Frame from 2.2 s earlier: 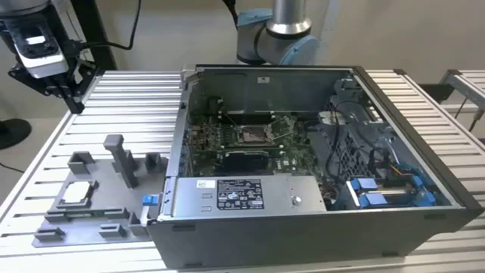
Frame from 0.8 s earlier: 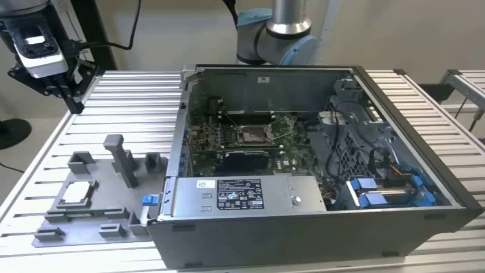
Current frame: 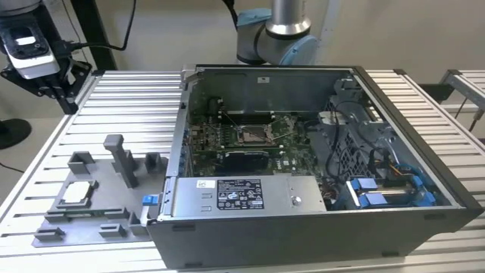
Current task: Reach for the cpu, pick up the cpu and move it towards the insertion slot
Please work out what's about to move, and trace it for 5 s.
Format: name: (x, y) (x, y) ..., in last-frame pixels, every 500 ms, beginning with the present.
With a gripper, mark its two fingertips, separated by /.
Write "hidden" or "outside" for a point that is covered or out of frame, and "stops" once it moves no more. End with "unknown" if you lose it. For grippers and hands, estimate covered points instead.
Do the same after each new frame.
gripper: (78, 111)/(78, 111) (72, 115)/(72, 115) (66, 120)/(66, 120) (60, 127)/(60, 127) (55, 134)/(55, 134) (53, 137)/(53, 137) (53, 137)/(53, 137) (76, 130)/(20, 132) stops

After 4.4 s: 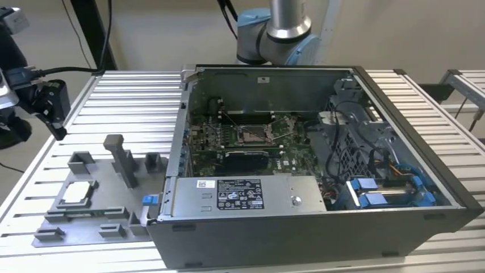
gripper: (76, 130)/(19, 132) (76, 130)/(19, 132) (76, 131)/(20, 134) (78, 135)/(23, 137) (80, 138)/(25, 140) (82, 141)/(28, 143) (84, 144)/(30, 146) (85, 146)/(32, 149) (86, 149)/(34, 152) (87, 151)/(35, 154) (88, 153)/(36, 156)

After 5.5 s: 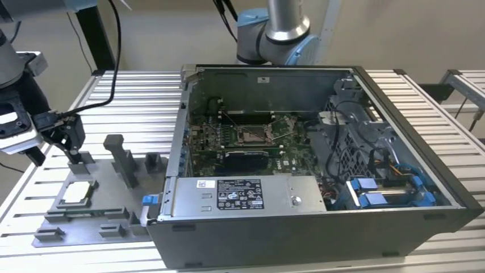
gripper: (88, 156)/(37, 159) (89, 158)/(38, 160) (89, 159)/(39, 161) (89, 159)/(39, 161) (90, 159)/(39, 162) (90, 160)/(40, 163) (91, 161)/(41, 164) (91, 162)/(42, 165) stops

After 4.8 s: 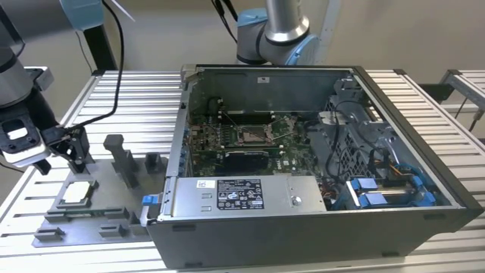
gripper: (92, 165)/(43, 167) (93, 166)/(44, 168) (92, 167)/(44, 169) (92, 168)/(43, 171) (91, 170)/(43, 173) (91, 172)/(43, 175) (92, 175)/(44, 178) (94, 177)/(46, 180) stops

